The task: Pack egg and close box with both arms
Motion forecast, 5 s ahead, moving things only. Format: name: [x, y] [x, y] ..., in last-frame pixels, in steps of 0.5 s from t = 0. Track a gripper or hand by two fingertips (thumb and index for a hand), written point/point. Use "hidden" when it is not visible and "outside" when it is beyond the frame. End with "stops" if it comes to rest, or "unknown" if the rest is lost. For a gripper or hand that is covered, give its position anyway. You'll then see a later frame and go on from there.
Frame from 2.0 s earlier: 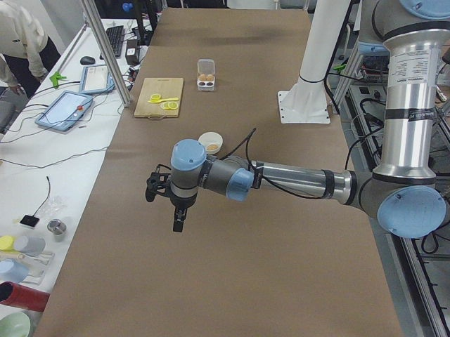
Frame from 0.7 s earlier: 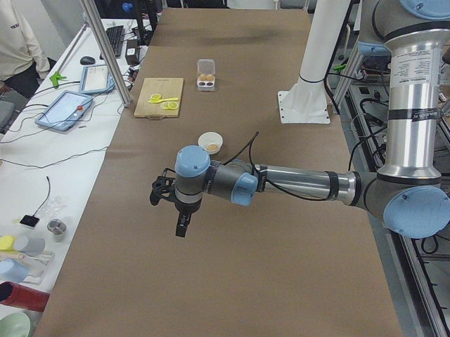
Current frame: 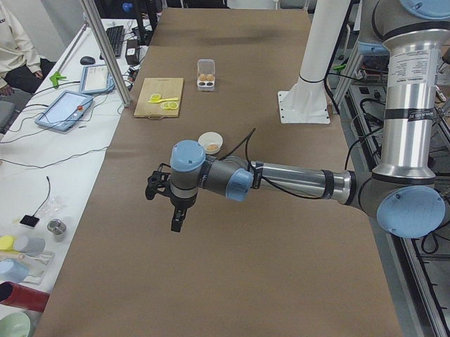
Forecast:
human hand on the left: [13, 91]/[10, 95] [24, 79]/[23, 83] [41, 70]/[41, 74] [49, 67]/[50, 71] [48, 70]/[47, 74] [41, 58]/[41, 63] [29, 33]/[31, 37] outside outside outside outside
human hand on the right: [36, 74]/[40, 79] [40, 71]/[45, 75] [46, 66]/[51, 70] [48, 65]/[53, 69] [46, 68]/[49, 72] [41, 68]/[47, 72] [35, 66]/[45, 69] [32, 64]/[43, 67] [32, 63]/[40, 67] [31, 63]/[37, 67] [30, 64]/[35, 68]
robot's left gripper: [177, 229]/[185, 206] [176, 228]/[183, 205] [173, 214]/[178, 192] [183, 168]/[183, 149] [199, 138]/[198, 123] [208, 134]/[207, 122] [209, 139]/[209, 129] [209, 144]/[209, 135] [209, 148]/[210, 139] stops

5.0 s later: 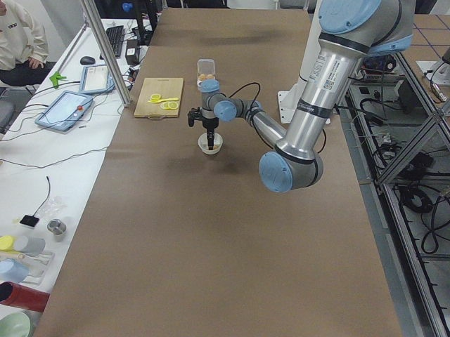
brown egg: [212, 147] [212, 147] [212, 147] [212, 147] [213, 147] [212, 144] [208, 135] [205, 123] [206, 102] [207, 86] [206, 82]
reacher stick with green handle: [71, 52] [71, 52] [71, 52] [71, 52] [71, 52] [70, 52] [68, 52] [62, 51] [47, 50] [35, 51] [30, 56]
human hand on the left: outside outside outside [48, 69]/[49, 74] [48, 69]/[49, 74] [48, 69]/[48, 74] [48, 69]/[48, 74] [43, 67]/[43, 72] [25, 60]/[27, 65] [12, 57]/[14, 62] [9, 61]/[10, 66]
human hand on the right: [30, 65]/[34, 68] [29, 63]/[34, 67] [28, 62]/[33, 66] [27, 61]/[32, 65] [40, 57]/[45, 60] [53, 53]/[58, 56] [63, 51]/[68, 53] [68, 49]/[72, 51] [55, 47]/[57, 51] [42, 48]/[43, 52] [30, 54]/[32, 59]
robot's left gripper: [211, 150]/[211, 141] [213, 150]/[213, 141] [214, 150]/[214, 142] [215, 151]/[216, 143] [216, 151]/[216, 144] [216, 150]/[216, 144] [213, 145]/[213, 139] [205, 130]/[206, 124] [200, 106]/[201, 99] [210, 90]/[212, 83] [209, 81]/[210, 75]

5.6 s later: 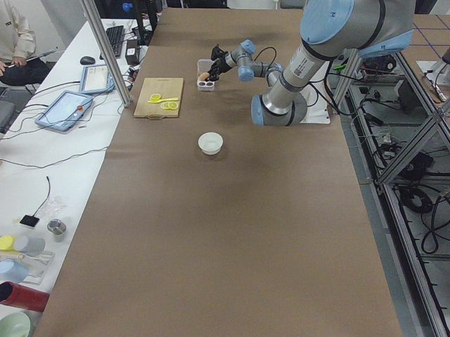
human hand on the right: [14, 62]/[18, 67] [17, 61]/[21, 66] [20, 61]/[24, 65] [19, 61]/[23, 65] [18, 62]/[22, 66] [20, 61]/[24, 66] [22, 61]/[26, 66] [25, 60]/[28, 65] [22, 59]/[25, 65] [23, 59]/[26, 65] [29, 60]/[33, 67]
robot's left gripper: [206, 81]/[207, 76] [205, 83]/[206, 77] [204, 82]/[205, 77] [203, 82]/[204, 77] [203, 81]/[204, 75] [203, 83]/[205, 73] [200, 78]/[202, 68] [193, 82]/[195, 74] [183, 77]/[183, 77] [170, 89]/[172, 79] [157, 101]/[161, 85]
robot's right gripper: [223, 2]/outside [222, 2]/outside [222, 2]/outside [222, 2]/outside [221, 1]/outside [221, 1]/outside [221, 1]/outside outside [214, 4]/[215, 1] [208, 16]/[209, 13] [207, 39]/[208, 35]

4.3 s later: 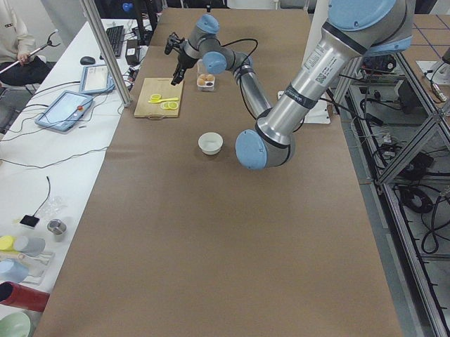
human hand on the right: [20, 58]/[22, 65] [29, 60]/[33, 66] [28, 60]/[32, 66] [26, 60]/[29, 66] stops
robot's left gripper: [174, 83]/[176, 78] [160, 98]/[164, 82] [153, 103]/[157, 87] [152, 102]/[156, 86] [151, 103]/[155, 87] [150, 103]/[153, 87] [150, 104]/[153, 87] [150, 103]/[154, 87] [149, 108]/[153, 92] [149, 131]/[156, 116] [149, 167]/[156, 149]
robot's right gripper: [210, 12]/[211, 9] [207, 32]/[208, 28] [209, 50]/[210, 48] [207, 57]/[207, 57] [207, 61]/[207, 61] [207, 64]/[207, 64] [205, 69]/[205, 69] [203, 70]/[203, 70] [195, 58]/[195, 58] [186, 26]/[189, 22] [199, 7]/[198, 0]

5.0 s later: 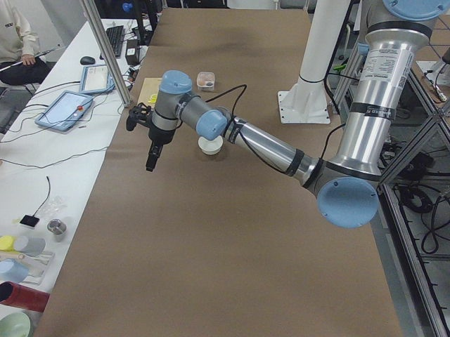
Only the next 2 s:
robot's left gripper: [149, 171]/[156, 153] [162, 208]/[167, 187] [174, 239]/[177, 216] [177, 240]/[179, 215] [177, 236]/[179, 211]
robot's right gripper: [201, 6]/outside [216, 5]/outside [221, 3]/outside stops

